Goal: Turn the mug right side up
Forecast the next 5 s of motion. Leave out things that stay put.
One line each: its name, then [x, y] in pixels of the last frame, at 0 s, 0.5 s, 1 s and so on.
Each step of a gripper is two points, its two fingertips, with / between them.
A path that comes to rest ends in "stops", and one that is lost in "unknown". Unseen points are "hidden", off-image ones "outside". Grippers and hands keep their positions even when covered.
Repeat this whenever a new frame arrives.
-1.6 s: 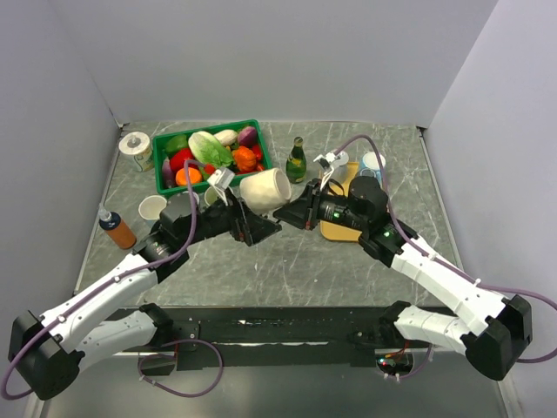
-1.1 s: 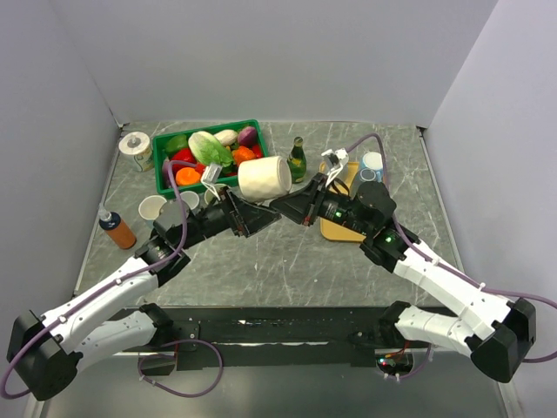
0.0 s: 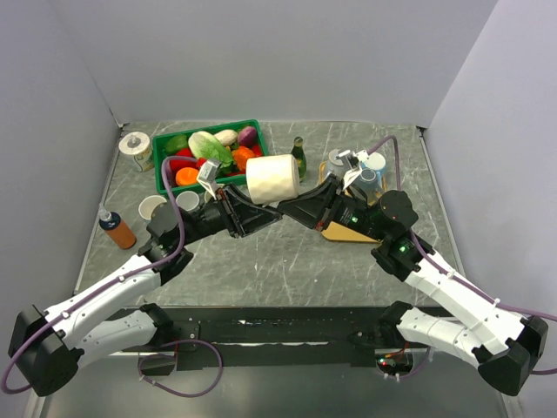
cream mug: [272, 179] [275, 179] [270, 179] [263, 186] [260, 193] [258, 194] stops
robot's left gripper: [281, 211]/[281, 214] [278, 207]/[279, 209] [273, 202]/[275, 203] [257, 203]/[262, 202] [255, 208]/[259, 208] [254, 201]/[258, 201] [252, 209]/[257, 209] [253, 208]/[259, 208] [240, 207]/[265, 206] [226, 203]/[254, 201] [214, 206]/[243, 207]
robot's right gripper: [277, 205]/[278, 203] [279, 204]/[280, 202] [281, 207]/[296, 200] [311, 201]/[336, 201] [316, 202]/[342, 201] [320, 205]/[347, 204] [320, 208]/[347, 206] [324, 207]/[353, 207] [326, 211]/[356, 214] [356, 202]/[387, 209] [362, 203]/[391, 196]

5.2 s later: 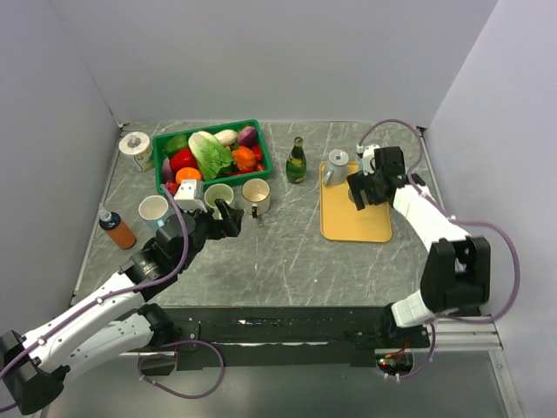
dark grey faceted mug: [361, 186] [360, 188] [359, 188] [357, 187] [356, 187] [353, 183] [353, 168] [324, 165] [291, 166] [278, 169] [276, 170]
robot's left gripper: [213, 209]/[241, 210] [205, 210]/[233, 209] [206, 211]/[235, 210] [208, 212]/[237, 211] [209, 211]/[237, 211] [209, 211]/[238, 210] [218, 213]/[246, 215] [260, 200]/[281, 209] [272, 194]/[284, 208] [269, 190]/[280, 202] [271, 191]/[276, 198]
robot's right gripper: [360, 203]/[386, 193] [354, 196]/[377, 186] [356, 198]/[377, 186] [356, 199]/[372, 189] [365, 195]/[370, 192] [363, 195]/[366, 194] [365, 177]/[369, 176] [326, 184]/[329, 183] [292, 182]/[294, 181] [281, 186]/[282, 185] [278, 190]/[279, 189]

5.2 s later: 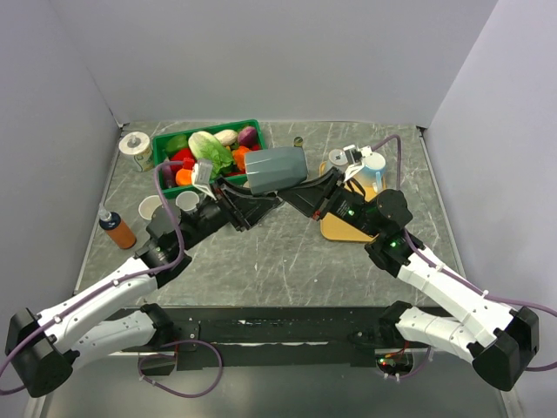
dark grey faceted mug: [276, 171] [277, 172] [277, 177] [282, 187] [289, 192] [287, 195] stops
robot's left gripper: [274, 193]/[279, 199] [276, 195]/[278, 196] [270, 200]/[273, 201] [287, 201]/[291, 202] [284, 209]/[287, 210] [282, 211]/[285, 212] [277, 210]/[280, 211] [275, 207]/[289, 210] [268, 199]/[297, 204] [248, 191]/[279, 194] [235, 196]/[265, 199]
robot's right gripper: [278, 190]/[279, 188] [278, 192]/[283, 189] [287, 205]/[310, 204] [314, 211]/[342, 213] [327, 212]/[357, 215] [330, 215]/[361, 218] [330, 218]/[361, 222] [332, 220]/[363, 224] [337, 208]/[367, 217] [328, 173]/[352, 181] [325, 177]/[340, 182]

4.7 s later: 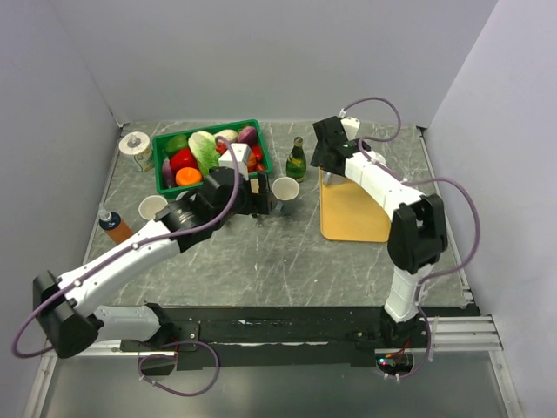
light grey footed mug: [335, 168] [335, 168] [335, 168] [335, 168] [334, 170] [334, 175] [335, 195] [331, 211] [317, 194] [302, 183] [292, 183]
robot's left gripper: [241, 192]/[272, 195] [234, 197]/[265, 200] [233, 199]/[263, 201] [233, 199]/[263, 201] [234, 202]/[264, 203] [237, 207]/[266, 209] [241, 211]/[269, 214] [252, 215]/[279, 218] [274, 218]/[295, 220] [288, 209]/[304, 212] [286, 208]/[299, 207]
robot's right gripper: [321, 164]/[340, 170] [327, 181]/[340, 185] [327, 174]/[338, 178] [325, 168]/[339, 174] [333, 173]/[335, 174] [334, 175]/[335, 176] [336, 200]/[339, 201] [333, 217]/[335, 219] [319, 204]/[320, 205] [307, 195]/[307, 196] [295, 199]/[295, 199]

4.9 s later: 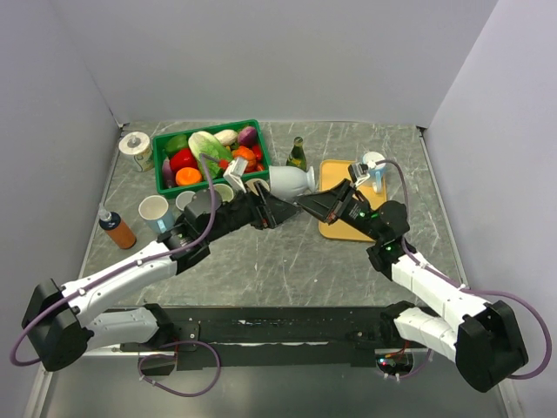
light grey footed mug: [292, 183] [292, 183] [290, 182] [286, 186] [282, 187] [269, 188] [226, 201] hidden hidden hidden hidden
robot's left gripper: [288, 208]/[301, 208] [283, 205]/[289, 203] [282, 203]/[287, 202] [280, 207]/[283, 206] [274, 206]/[275, 206] [261, 205]/[263, 205] [223, 219]/[224, 219] [194, 250]/[196, 249] [193, 260]/[194, 260] [187, 265]/[201, 258] [180, 259]/[208, 243]
robot's right gripper: [295, 198]/[295, 199] [294, 199]/[294, 199] [292, 198]/[292, 198] [289, 203]/[289, 203] [283, 215]/[286, 216] [309, 210]/[327, 216] [329, 214]/[353, 222] [331, 215]/[356, 223] [333, 212]/[357, 222] [332, 213]/[357, 223] [341, 204]/[368, 214]

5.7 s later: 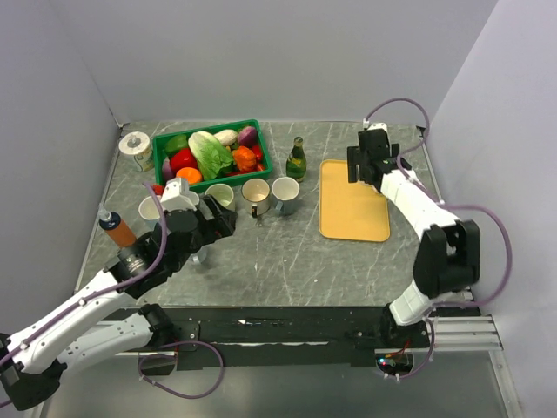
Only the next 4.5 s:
blue and white gradient mug: [372, 169] [372, 170] [371, 171] [370, 171] [369, 165] [354, 164] [317, 171] [288, 172] [281, 172] [280, 172]
robot's left gripper: [208, 221]/[235, 213] [222, 222]/[249, 218] [224, 223]/[252, 219] [224, 222]/[251, 218] [224, 222]/[251, 218] [240, 218]/[263, 218] [280, 212]/[296, 217] [288, 201]/[294, 205] [287, 199]/[287, 199] [277, 202]/[278, 202]
robot's right gripper: [359, 176]/[388, 175] [361, 183]/[387, 180] [365, 181]/[379, 180] [372, 181]/[377, 181] [372, 181]/[376, 182] [359, 177]/[362, 178] [312, 195]/[314, 195] [293, 193]/[294, 192] [289, 191]/[290, 190] [284, 195]/[290, 191]

